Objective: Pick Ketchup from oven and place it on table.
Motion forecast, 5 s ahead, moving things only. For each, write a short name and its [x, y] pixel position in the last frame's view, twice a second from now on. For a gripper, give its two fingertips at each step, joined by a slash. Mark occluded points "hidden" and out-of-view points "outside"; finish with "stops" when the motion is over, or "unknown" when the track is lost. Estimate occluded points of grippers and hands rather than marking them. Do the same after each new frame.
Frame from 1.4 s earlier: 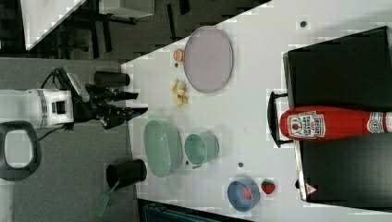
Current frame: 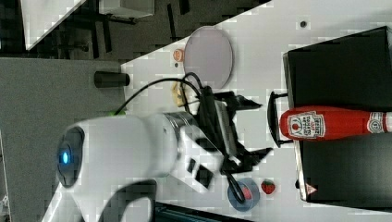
red ketchup bottle: [334, 123] [334, 123] [334, 126] [333, 129] [230, 110] [129, 91] [167, 104] [205, 118] [243, 131] stops
robot gripper: [263, 105]/[273, 149] [322, 113]/[315, 153] [320, 111]/[316, 148] [309, 107]/[311, 141] [211, 96]/[218, 125] [116, 84]/[127, 109] [155, 96]/[166, 118] [195, 107]/[206, 127] [235, 118]/[245, 137] [203, 110]/[214, 131] [172, 102]/[183, 126]

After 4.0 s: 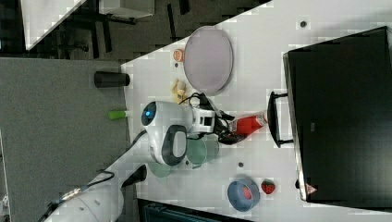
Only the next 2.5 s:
robot gripper: [235, 118]/[245, 137] [203, 110]/[214, 131] [172, 102]/[183, 126] [143, 96]/[155, 121] [138, 95]/[151, 121] [135, 94]/[148, 121]

